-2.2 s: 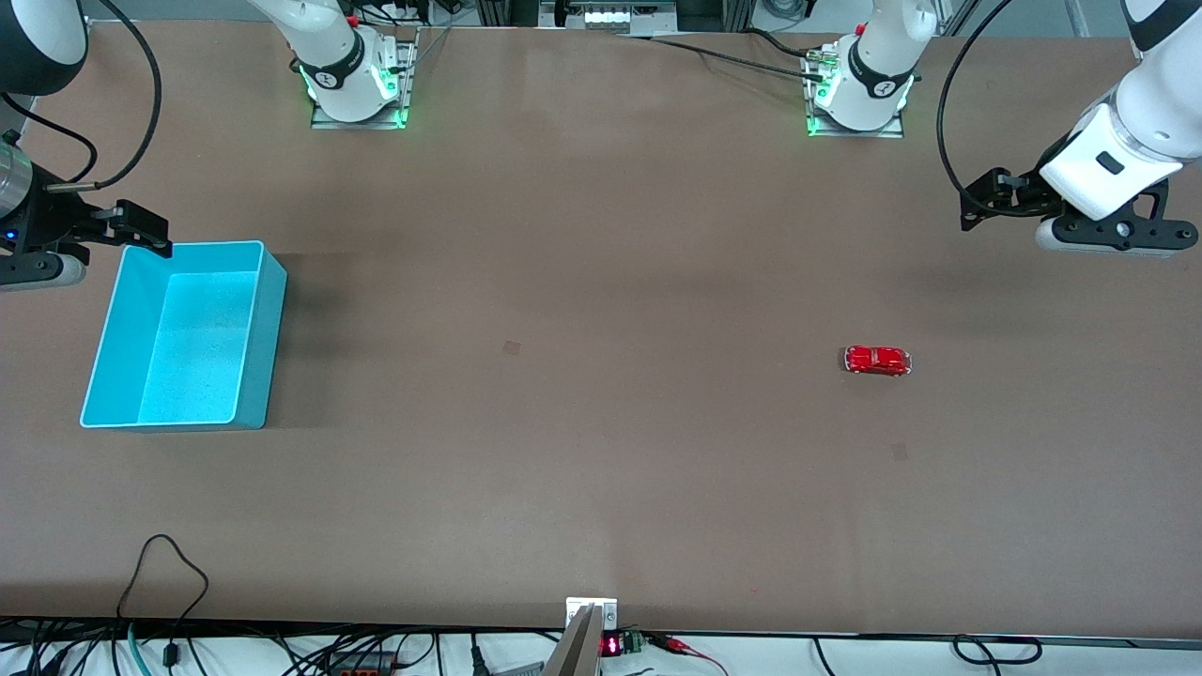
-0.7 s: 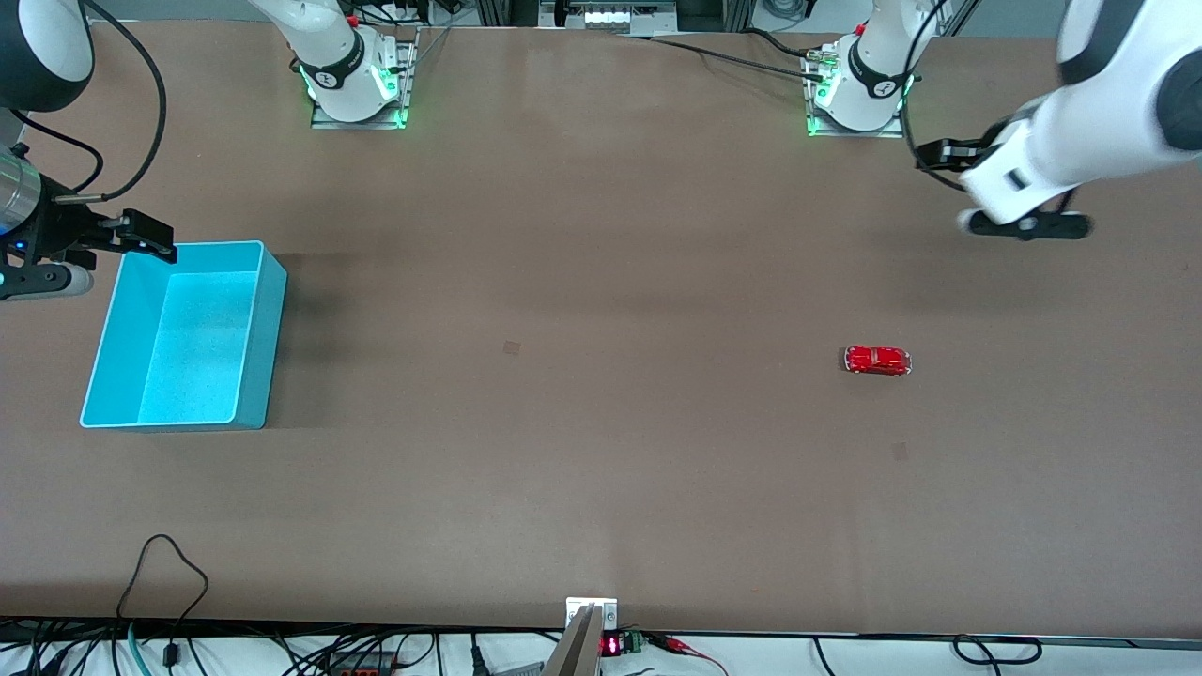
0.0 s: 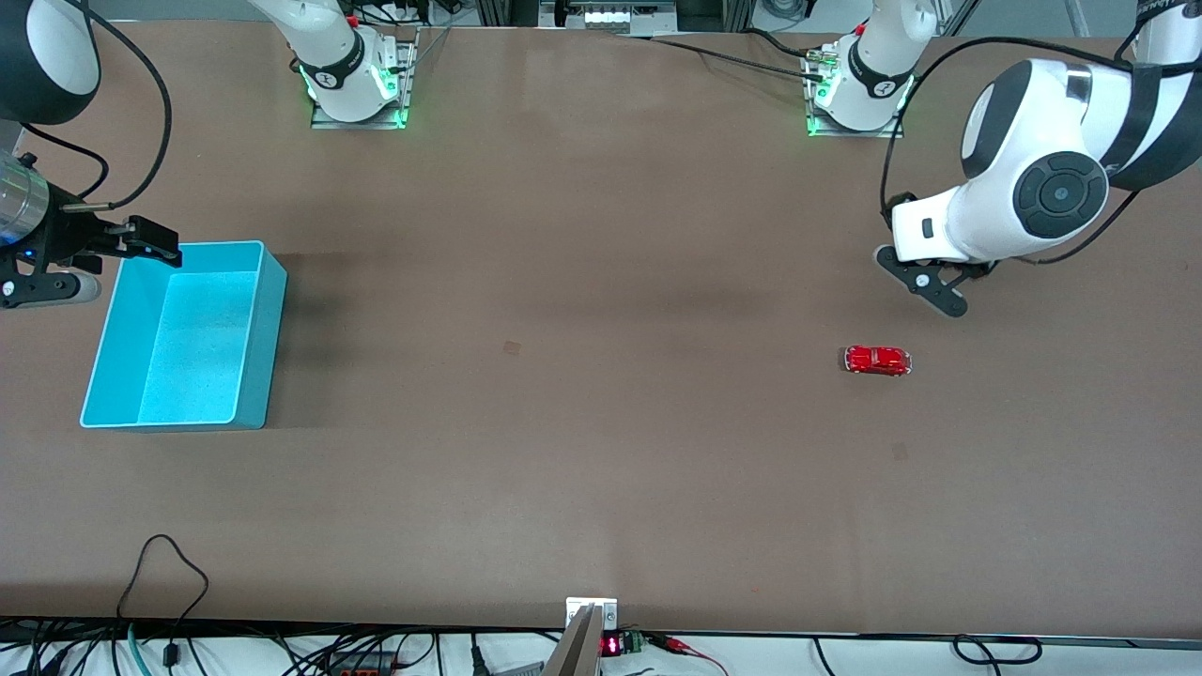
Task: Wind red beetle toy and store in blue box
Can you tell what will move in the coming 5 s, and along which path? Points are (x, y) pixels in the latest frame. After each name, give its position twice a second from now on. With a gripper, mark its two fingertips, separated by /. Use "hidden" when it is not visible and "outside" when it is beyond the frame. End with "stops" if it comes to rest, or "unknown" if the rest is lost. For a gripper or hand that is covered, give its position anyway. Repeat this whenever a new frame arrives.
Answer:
red beetle toy car: (877, 361) (877, 361) (877, 361) (877, 361) (878, 361) (893, 361) (923, 362) (928, 360) (932, 358) (791, 346) (569, 330)
robot's left gripper: (897, 226)/(947, 262) (922, 304)/(947, 356) (900, 328)/(914, 377) (888, 335)/(895, 380) (876, 349)/(877, 370) (881, 349)/(883, 370) (942, 352)/(946, 372) (969, 351)/(973, 371) (967, 346)/(972, 381) (987, 320)/(992, 372) (1030, 286)/(1054, 346)

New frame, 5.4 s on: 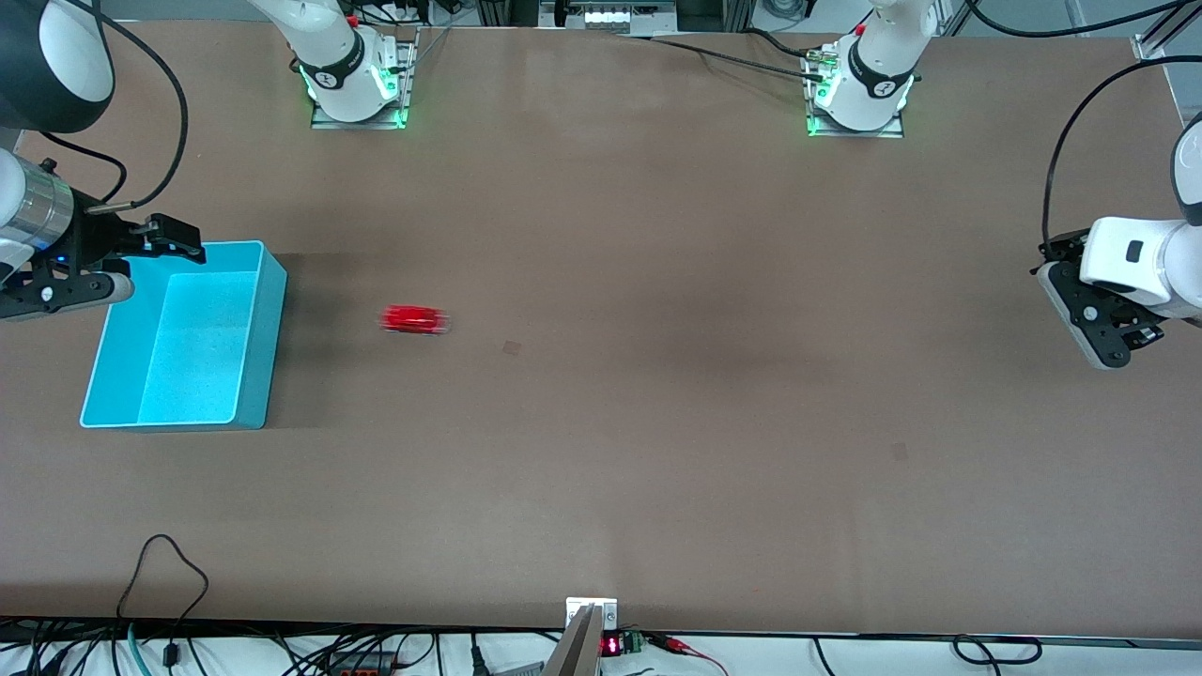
red beetle toy car: (413, 319) (336, 311) (323, 310) (323, 310) (323, 310) (323, 309) (326, 305) (328, 307) (330, 315) (267, 310) (206, 297)
robot's left gripper: (1039, 272)/(1076, 330) (1019, 271)/(1067, 320) (1013, 273)/(1075, 302) (1009, 278)/(1075, 295) (989, 275)/(1056, 271) (996, 265)/(1067, 262) (996, 256)/(1068, 260) (993, 255)/(1066, 259) (1007, 258)/(1078, 260) (1043, 251)/(1117, 251) (1041, 250)/(1114, 251)
robot's right gripper: (131, 269)/(199, 257) (170, 274)/(233, 258) (251, 268)/(300, 239) (270, 283)/(301, 240) (299, 312)/(312, 267) (312, 316)/(322, 272) (320, 317)/(329, 280) (325, 313)/(331, 293) (324, 327)/(341, 309) (265, 311)/(290, 302) (193, 298)/(217, 296)

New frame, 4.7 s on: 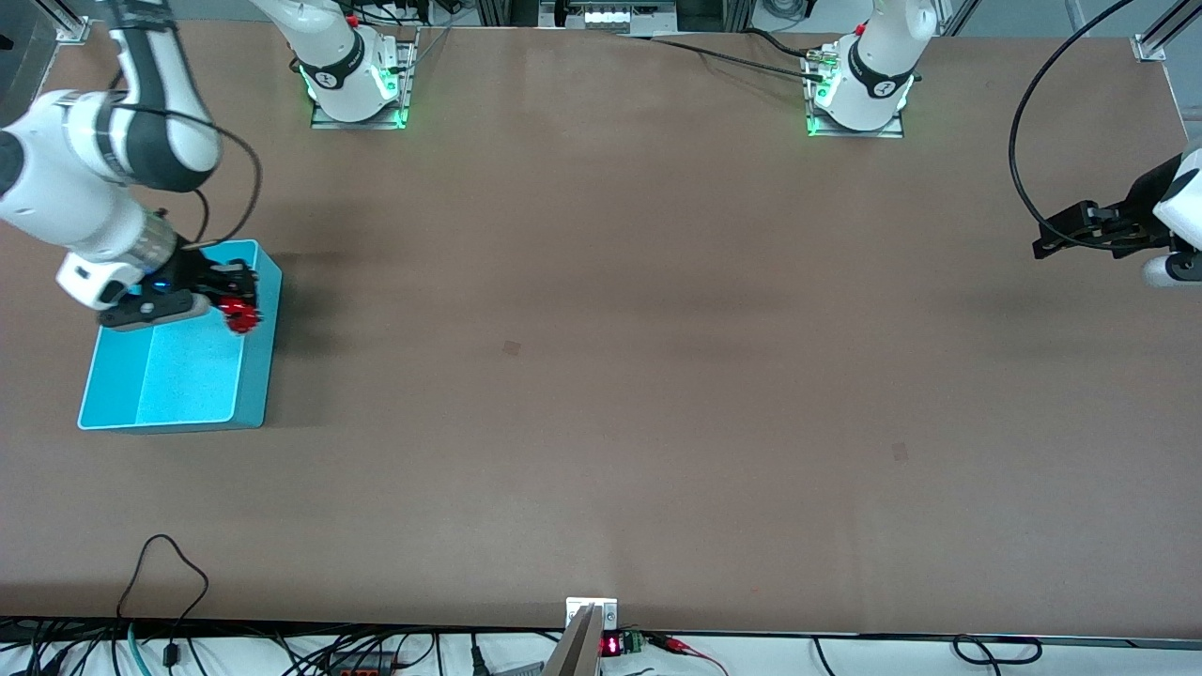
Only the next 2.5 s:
red beetle toy car: (237, 306) (197, 301) (204, 310) stops
robot's right gripper: (227, 305)/(252, 300) (183, 302)/(207, 302) (188, 313)/(210, 314) (157, 316)/(206, 318) (98, 288)/(159, 282) (62, 224)/(136, 214)

